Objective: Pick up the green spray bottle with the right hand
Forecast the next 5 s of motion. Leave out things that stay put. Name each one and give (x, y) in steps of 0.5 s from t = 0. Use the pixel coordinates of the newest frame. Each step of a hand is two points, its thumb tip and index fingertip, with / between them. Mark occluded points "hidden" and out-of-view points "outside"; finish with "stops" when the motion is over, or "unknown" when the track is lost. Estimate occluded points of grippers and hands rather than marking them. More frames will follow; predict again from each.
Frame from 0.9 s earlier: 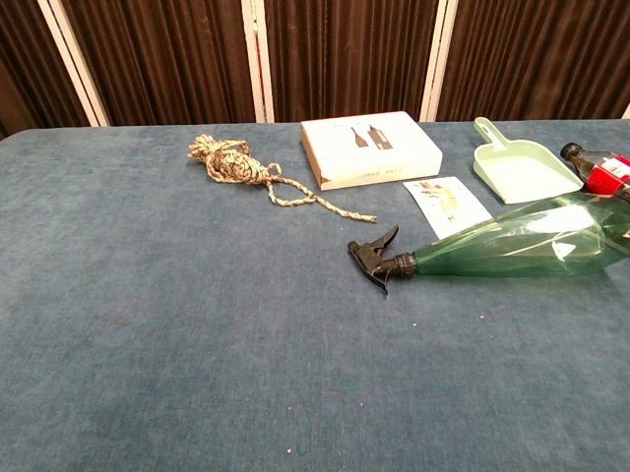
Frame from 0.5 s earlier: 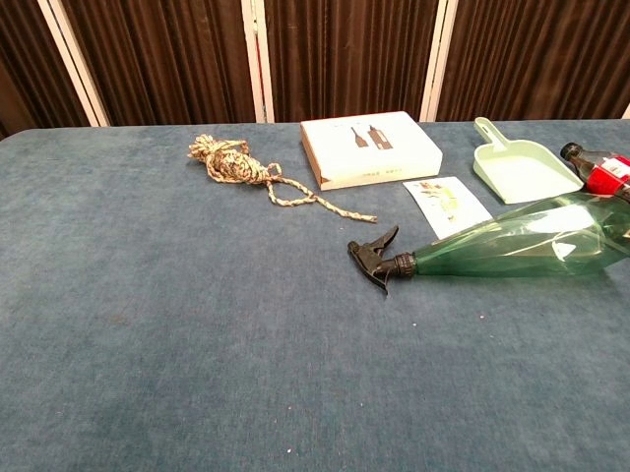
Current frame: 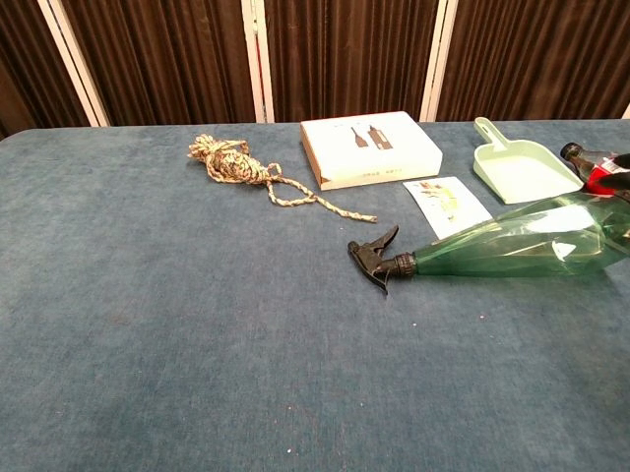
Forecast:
green spray bottle: (516, 244) (516, 244) (516, 244) (517, 241) (476, 212) (499, 96) (557, 77) (570, 111) (567, 153) (572, 178) (578, 200)
right robot hand: (628, 320)/(628, 216) (518, 306)/(471, 212) (494, 285)/(457, 218) (487, 274)/(465, 229) (460, 242)/(445, 187) (475, 119)/(474, 50) (558, 43)/(563, 15) (579, 87)/(588, 59) (572, 146)/(590, 109) (575, 167)/(598, 130) (582, 186)/(610, 150)

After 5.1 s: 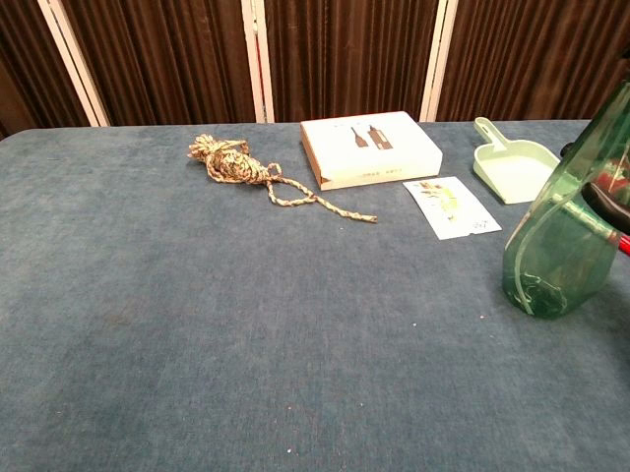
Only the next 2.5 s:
green spray bottle: (579, 205) (582, 214) stops
right robot hand: (584, 190)/(612, 154) (592, 209)/(622, 171) (588, 223)/(626, 179) (605, 219)/(628, 182) outside outside

